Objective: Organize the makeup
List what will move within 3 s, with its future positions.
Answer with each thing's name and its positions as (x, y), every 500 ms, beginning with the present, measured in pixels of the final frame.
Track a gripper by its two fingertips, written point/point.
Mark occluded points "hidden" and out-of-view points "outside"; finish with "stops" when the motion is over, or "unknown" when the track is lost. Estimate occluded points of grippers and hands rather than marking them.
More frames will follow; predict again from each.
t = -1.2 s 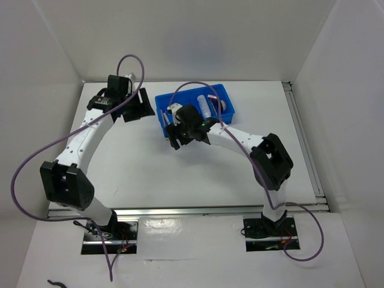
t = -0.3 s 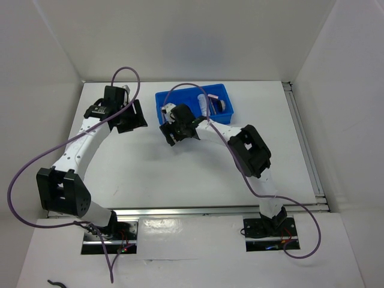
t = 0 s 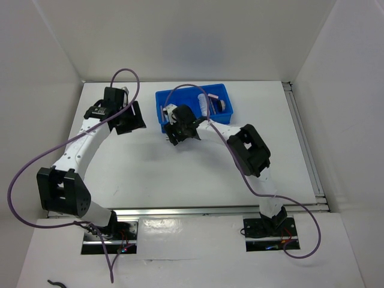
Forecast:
dark makeup stick with beige end: (173, 139) (176, 142) (170, 133) (172, 111) (171, 108) (169, 111) (167, 113)
robot's left gripper: (132, 130)/(145, 126) (132, 131)/(145, 127) (130, 130)/(144, 125) (122, 129)/(136, 123) (122, 129)/(135, 123) (122, 130)/(137, 123) (124, 127)/(141, 119)
robot's right gripper: (171, 141)/(181, 134) (178, 143)/(180, 141) (175, 146)/(176, 145) (169, 108)/(171, 108) (167, 107)/(173, 107) (165, 105)/(182, 104) (221, 110)/(243, 114)

